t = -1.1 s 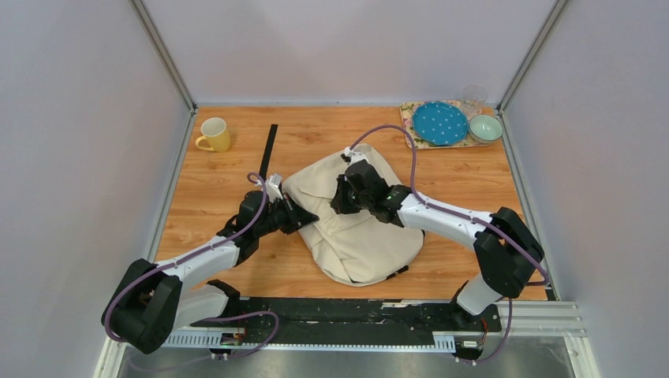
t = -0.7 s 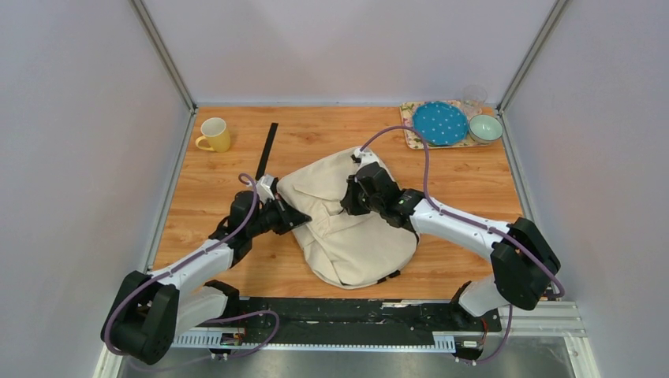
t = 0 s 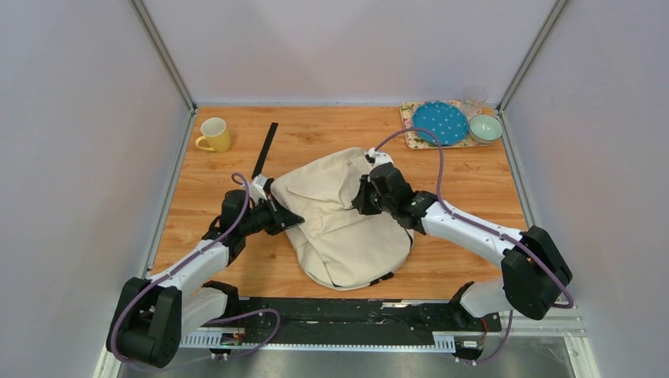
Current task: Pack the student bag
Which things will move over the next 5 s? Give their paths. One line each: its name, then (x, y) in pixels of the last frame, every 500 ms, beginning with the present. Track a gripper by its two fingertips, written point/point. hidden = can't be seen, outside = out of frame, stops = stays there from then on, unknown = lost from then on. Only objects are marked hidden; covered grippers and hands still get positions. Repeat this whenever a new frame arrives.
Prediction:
robot's left gripper: (302, 219)/(302, 219) (294, 221)/(294, 221) (292, 222)/(292, 222) (295, 212)/(295, 212) (279, 209)/(287, 207) (298, 219)/(308, 219) (305, 218)/(314, 218) (308, 222)/(317, 222) stops
robot's right gripper: (356, 202)/(356, 202) (378, 194)/(378, 194) (387, 200)/(387, 200) (395, 206)/(395, 206) (381, 208)/(392, 211) (359, 191)/(371, 189) (354, 203)/(365, 199) (367, 197)/(367, 197) (379, 195)/(379, 195) (363, 196)/(372, 195) (365, 200)/(368, 200)

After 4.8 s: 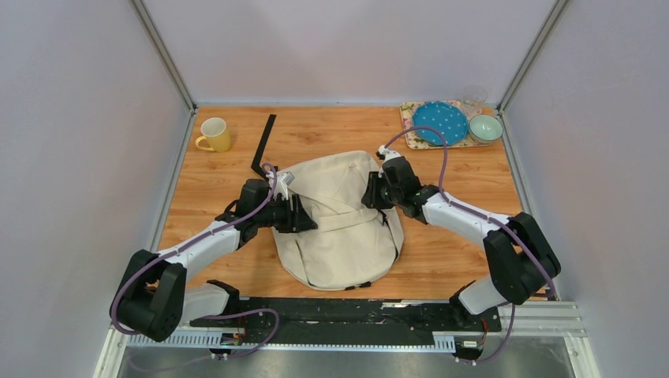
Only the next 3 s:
cream backpack: (337, 219) (337, 219) (337, 219) (340, 218) (340, 218) (343, 217) (350, 215)
robot's left gripper: (308, 226)/(317, 226) (308, 226)/(316, 226) (308, 227)/(315, 227) (304, 234)/(313, 234) (273, 227)/(291, 224) (288, 228)/(305, 225) (294, 218)/(311, 216)
robot's right gripper: (363, 200)/(369, 200) (368, 200)/(368, 200) (376, 196)/(376, 196) (383, 194)/(387, 194) (393, 193)/(410, 198) (383, 216)/(397, 222) (390, 213)/(408, 220)

